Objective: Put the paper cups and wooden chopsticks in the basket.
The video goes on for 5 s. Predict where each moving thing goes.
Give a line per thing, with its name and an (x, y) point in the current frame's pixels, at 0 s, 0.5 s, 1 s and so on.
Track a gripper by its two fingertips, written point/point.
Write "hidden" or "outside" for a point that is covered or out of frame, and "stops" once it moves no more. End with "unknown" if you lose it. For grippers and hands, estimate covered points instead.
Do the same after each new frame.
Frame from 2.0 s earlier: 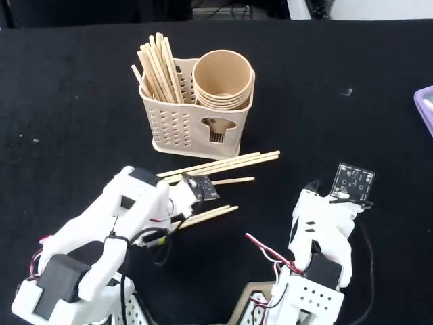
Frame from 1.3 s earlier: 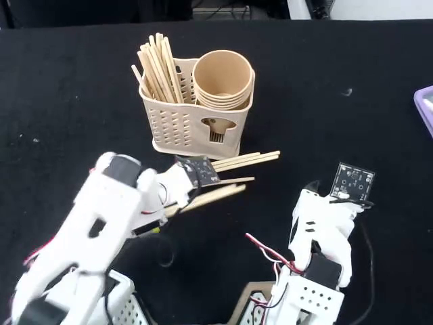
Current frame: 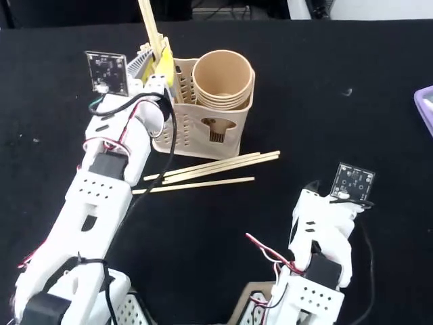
wooden chopstick: (157, 45) (167, 61) (177, 77) (181, 84) stops
wooden chopstick: (154, 45) (163, 61) (172, 78) (176, 85) stops
wooden chopstick: (222, 166) (222, 166) (222, 166) (222, 166) (222, 166) (222, 166) (222, 167) (223, 175) (224, 178) stops
wooden chopstick: (221, 170) (221, 170) (221, 170) (221, 170) (221, 170) (221, 170) (221, 170) (221, 179) (222, 185) stops
left gripper: (153, 47)/(166, 46) (131, 102)/(143, 101) (109, 157)/(120, 157) (102, 183)/(112, 182) (114, 176)/(123, 175) (117, 171)/(125, 169) (114, 171)/(122, 170) (114, 171)/(122, 170) (114, 171)/(122, 170) (111, 171)/(119, 170) (108, 171)/(116, 170)
right gripper: (317, 181)/(324, 183) (317, 181)/(325, 183) (318, 180)/(326, 182) (303, 167)/(314, 168) (284, 148)/(301, 151) (269, 145)/(291, 148) (254, 153)/(279, 153) (250, 167)/(273, 164) (250, 171)/(272, 166) (240, 168)/(261, 161) (232, 168)/(253, 160)

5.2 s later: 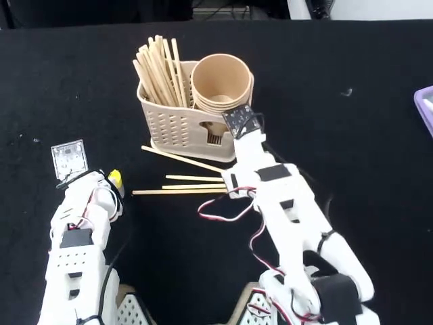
wooden chopstick: (198, 164) (198, 164) (198, 164) (198, 164) (198, 164) (197, 163) (196, 164) (193, 177) stops
wooden chopstick: (225, 179) (225, 179) (225, 179) (225, 179) (225, 179) (225, 181) (225, 186) (224, 197) stops
wooden chopstick: (222, 186) (222, 186) (222, 186) (222, 186) (222, 186) (222, 186) (222, 190) (221, 199) (221, 200) stops
wooden chopstick: (194, 191) (194, 191) (194, 191) (194, 191) (194, 191) (194, 191) (194, 193) (194, 199) stops
right gripper: (231, 169)/(252, 161) (236, 165)/(257, 159) (245, 170)/(267, 167) (250, 177)/(272, 177) (249, 177)/(271, 177) (248, 176)/(270, 176) (248, 183)/(270, 182) (244, 199)/(265, 194) (244, 197)/(260, 187) (239, 208)/(247, 189) (237, 213)/(242, 193)

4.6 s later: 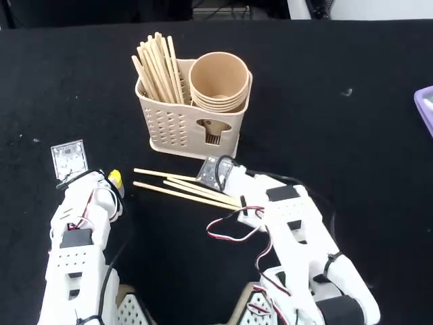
wooden chopstick: (221, 200) (219, 203) (219, 210) (194, 209) (192, 199) (191, 200) (191, 199) (191, 197) (191, 196) (184, 187) (188, 194)
wooden chopstick: (194, 198) (195, 199) (192, 209) (192, 212) (193, 210) (192, 212) (192, 212) (194, 200) (196, 200) (196, 204) (194, 205)
right gripper: (238, 211)/(244, 190) (237, 213)/(242, 194) (232, 217)/(235, 198) (214, 219)/(218, 200) (201, 209)/(206, 189) (190, 213)/(194, 191) (190, 214)/(194, 190) (193, 203)/(196, 192) (194, 202)/(196, 193) (193, 194)/(196, 186) (192, 203)/(196, 191)

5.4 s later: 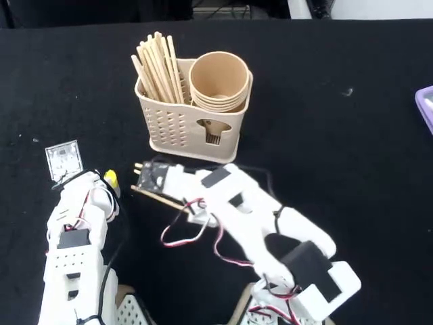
wooden chopstick: (189, 194) (189, 194) (188, 197) (187, 200) (182, 194) (178, 188) (174, 181) (148, 80) (153, 70) (164, 83) (164, 86)
wooden chopstick: (187, 211) (186, 213) (185, 209) (184, 204) (181, 199) (178, 193) (175, 187) (145, 83) (149, 72) (161, 84) (161, 88)
left gripper: (102, 172)/(110, 170) (102, 172)/(110, 170) (84, 176)/(91, 173) (65, 179)/(72, 175) stops
right gripper: (180, 209)/(187, 188) (179, 207)/(187, 184) (175, 203)/(181, 187) (170, 200)/(175, 190) (169, 195)/(173, 185) (167, 190)/(171, 181) (165, 186)/(170, 176) (141, 91)/(153, 81) (141, 68)/(157, 59) (146, 64)/(166, 56) (188, 152)/(201, 137)

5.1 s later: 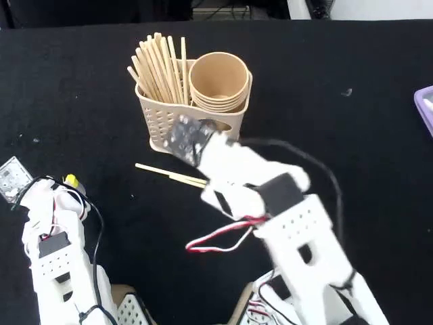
wooden chopstick: (194, 179) (194, 179) (194, 179) (193, 186) (189, 201) (187, 207) (180, 180) (168, 134) (155, 87) (155, 73) (162, 80)
wooden chopstick: (227, 193) (227, 193) (227, 193) (226, 198) (224, 210) (224, 220) (212, 196) (191, 152) (171, 107) (167, 88) (174, 86)
right gripper: (196, 169)/(208, 153) (206, 181)/(214, 165) (215, 192)/(221, 177) (219, 200)/(223, 189) (217, 212)/(220, 203) (207, 220)/(211, 205) (194, 197)/(200, 180) (181, 157)/(189, 143) (168, 117)/(179, 106) (161, 92)/(175, 83) (158, 77)/(175, 68)

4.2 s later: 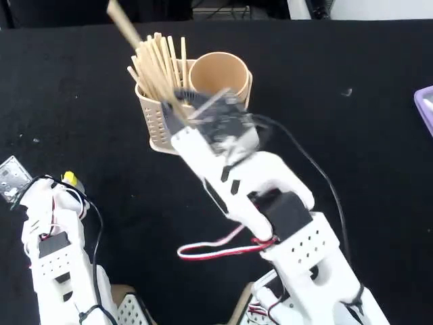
wooden chopstick: (150, 69) (157, 76) (165, 83) (169, 87) stops
wooden chopstick: (162, 89) (169, 88) (176, 86) (181, 85) stops
left gripper: (62, 175)/(68, 171) (62, 175)/(68, 171) (62, 175)/(68, 171) (62, 177)/(69, 173) (59, 182)/(67, 179) (77, 202)/(85, 201) (95, 216)/(103, 216) (99, 218)/(108, 218) stops
right gripper: (163, 102)/(175, 91) (160, 86)/(175, 77) (157, 71)/(176, 63) (187, 81)/(202, 75) (255, 136)/(264, 134) (270, 183)/(279, 182) (264, 202)/(273, 201) (264, 207)/(273, 206) stops

